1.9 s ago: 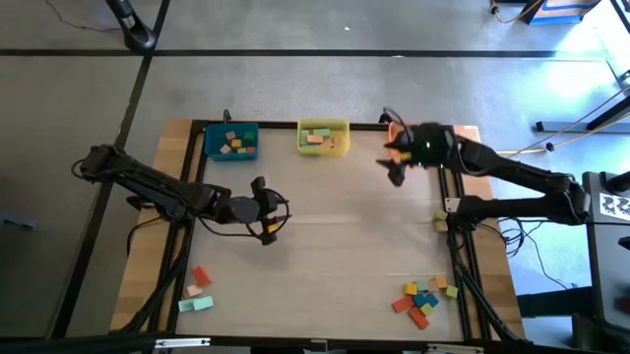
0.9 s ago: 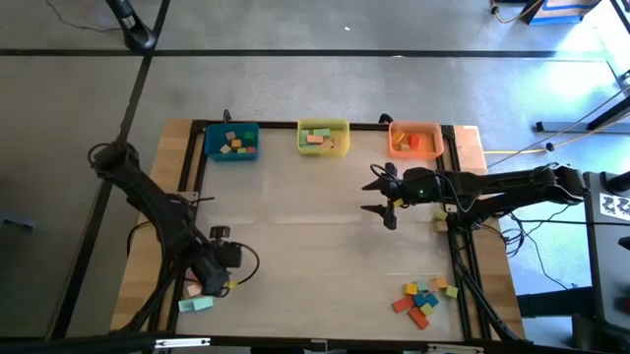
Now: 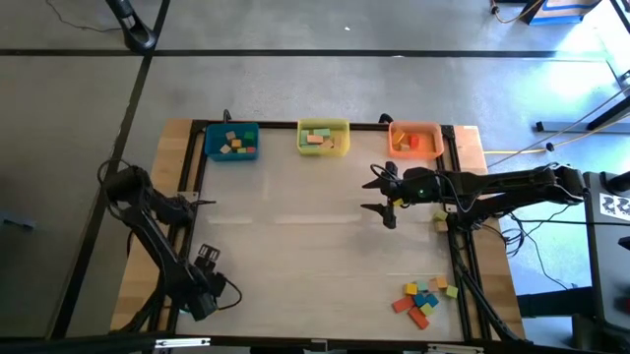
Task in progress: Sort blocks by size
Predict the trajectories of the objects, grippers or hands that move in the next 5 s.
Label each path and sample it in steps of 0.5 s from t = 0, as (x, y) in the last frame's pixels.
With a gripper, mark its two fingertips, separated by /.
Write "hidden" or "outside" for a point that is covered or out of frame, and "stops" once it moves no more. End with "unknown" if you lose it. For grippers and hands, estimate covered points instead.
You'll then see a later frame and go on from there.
red rectangular block: hidden hidden hidden hidden hidden hidden (264, 257) (286, 221) (306, 181) (310, 143) (312, 134)
robot's left gripper: (206, 271)/(200, 282) (220, 263)/(217, 274) (239, 257)/(238, 270) (230, 257)/(228, 269) (234, 256)/(231, 268) (235, 258)/(235, 265) (253, 254)/(255, 261) (285, 220)/(287, 227) (306, 178)/(309, 184) (307, 144)/(310, 150) (310, 131)/(315, 136)

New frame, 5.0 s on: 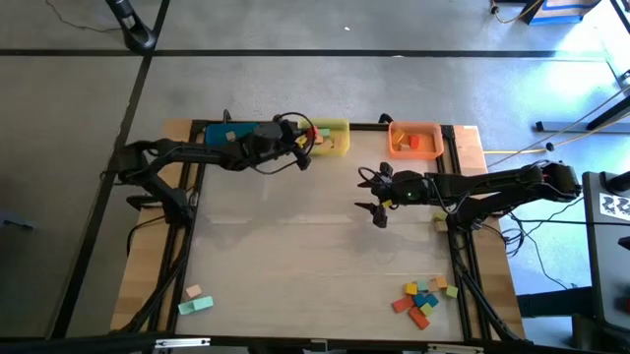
red rectangular block: (312, 134) (320, 139) (328, 144) stops
robot's left gripper: (310, 131)/(315, 136) (320, 126)/(324, 131) (318, 127)/(325, 136) (308, 142)/(312, 155) (277, 203)/(278, 217) (256, 237)/(258, 251) (236, 268)/(239, 282) (211, 295)/(214, 309) (199, 299)/(201, 313) (201, 300)/(205, 314) (212, 300)/(214, 307)

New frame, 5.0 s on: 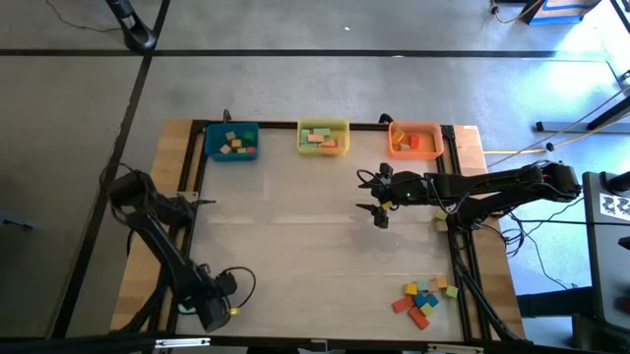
mint green triangular block: hidden hidden (284, 241) (303, 220) (314, 203) (321, 202) hidden hidden (323, 197) (342, 179) (376, 148)
robot's left gripper: (212, 300)/(214, 307) (251, 269)/(253, 277) (289, 237)/(289, 246) (307, 215)/(307, 224) (318, 196)/(319, 204) (325, 196)/(325, 204) (325, 196)/(326, 204) (326, 196)/(326, 207) (314, 193)/(314, 207) (287, 200)/(290, 214) (282, 203)/(286, 216)
robot's right gripper: (356, 205)/(359, 188) (356, 205)/(359, 188) (355, 204)/(358, 187) (344, 210)/(345, 193) (329, 208)/(331, 197) (323, 206)/(325, 195) (312, 205)/(315, 195) (313, 202)/(315, 197) (315, 202)/(317, 196) (334, 180)/(337, 174) (383, 138)/(390, 134)

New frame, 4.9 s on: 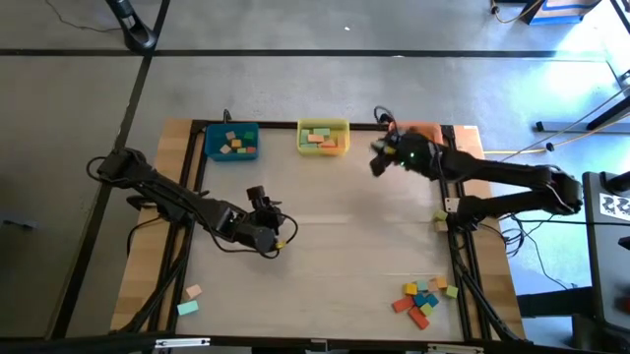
mint green triangular block: (376, 148) hidden hidden hidden (405, 139) stops
robot's left gripper: (282, 203)/(285, 216) (283, 204)/(287, 217) (283, 204)/(287, 217) (292, 204)/(296, 218) (277, 220)/(280, 234) (228, 254)/(234, 266) (211, 267)/(218, 278) (204, 276)/(211, 286) (203, 276)/(211, 286) (195, 283)/(202, 294) (188, 290)/(195, 300)
robot's right gripper: (372, 145)/(379, 140) (403, 130)/(411, 126) (404, 134)/(413, 130) (372, 146)/(379, 139) (349, 190)/(355, 171) (343, 199)/(350, 179) stops

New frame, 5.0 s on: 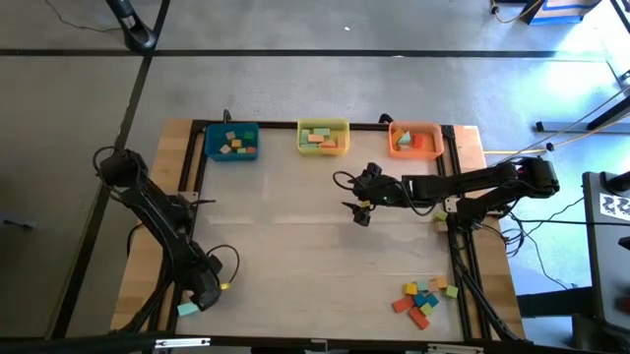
plain wooden block: hidden hidden hidden (271, 242) (287, 224) (310, 203) (323, 198) (328, 199) stops
robot's left gripper: (188, 290)/(195, 300) (190, 291)/(193, 297) (211, 287)/(215, 293) (254, 254)/(255, 261) (294, 217)/(295, 226) (311, 196)/(312, 205) (323, 193)/(323, 200) (328, 195)/(328, 202) (328, 195)/(328, 202) (328, 193)/(328, 202) (325, 194)/(326, 209)
robot's right gripper: (342, 203)/(348, 183) (343, 203)/(348, 182) (348, 197)/(355, 177) (365, 191)/(371, 169) (349, 203)/(353, 182) (322, 214)/(324, 189) (320, 209)/(326, 185) (312, 208)/(318, 184) (314, 201)/(317, 189) (314, 203)/(316, 193) (315, 201)/(316, 196)

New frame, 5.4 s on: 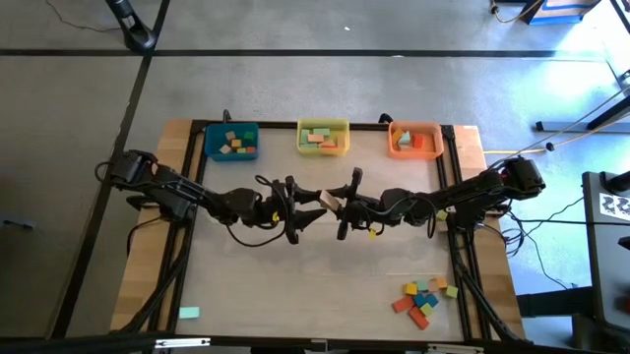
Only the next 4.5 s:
plain wooden block: (330, 202) (328, 206) (298, 254) (268, 303) stops
robot's left gripper: (324, 193)/(326, 207) (317, 182)/(319, 197) (309, 188)/(313, 203) (300, 220)/(300, 237) (318, 230)/(314, 248) (286, 264)/(282, 281) (267, 280)/(262, 297) (269, 292)/(262, 307) (271, 297)/(263, 311) (272, 301)/(268, 309)
robot's right gripper: (316, 201)/(317, 195) (324, 186)/(326, 181) (338, 172)/(341, 168) (339, 212)/(340, 207) (341, 219)/(341, 214) (344, 231)/(344, 226) stops

